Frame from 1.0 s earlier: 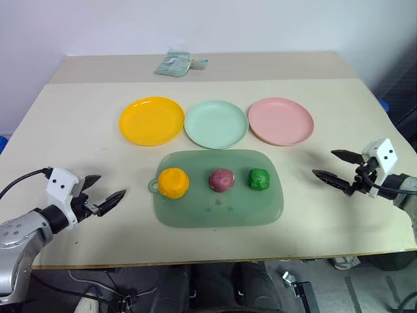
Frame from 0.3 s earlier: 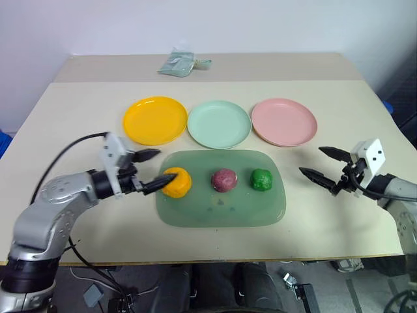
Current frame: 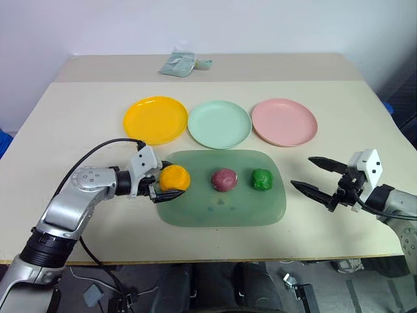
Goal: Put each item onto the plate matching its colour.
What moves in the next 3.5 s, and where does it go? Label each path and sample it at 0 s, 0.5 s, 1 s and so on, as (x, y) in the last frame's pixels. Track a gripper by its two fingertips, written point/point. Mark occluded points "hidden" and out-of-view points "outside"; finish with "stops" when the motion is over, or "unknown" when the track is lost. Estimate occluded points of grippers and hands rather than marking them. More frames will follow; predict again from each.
yellow dough ball: (175, 179) (151, 124) (147, 119) stops
purple-red dough ball: (225, 180) (225, 180) (225, 180) (225, 169) (225, 155) (262, 127) (289, 130) (289, 126)
green dough ball: (262, 179) (262, 179) (262, 179) (262, 179) (262, 179) (262, 179) (262, 179) (226, 130)
left gripper: (173, 164)/(185, 191) (150, 116)/(166, 131) (148, 109)/(162, 119) (162, 136)/(175, 154) (181, 175)/(193, 204) (183, 173)/(196, 202) (184, 171)/(197, 200) (144, 159)/(164, 178)
right gripper: (308, 158)/(290, 181) (303, 150)/(285, 173) (256, 152)/(242, 181) (241, 149)/(229, 172) (228, 145)/(217, 160) (251, 138)/(241, 158) (263, 166)/(253, 192) (227, 123)/(217, 137)

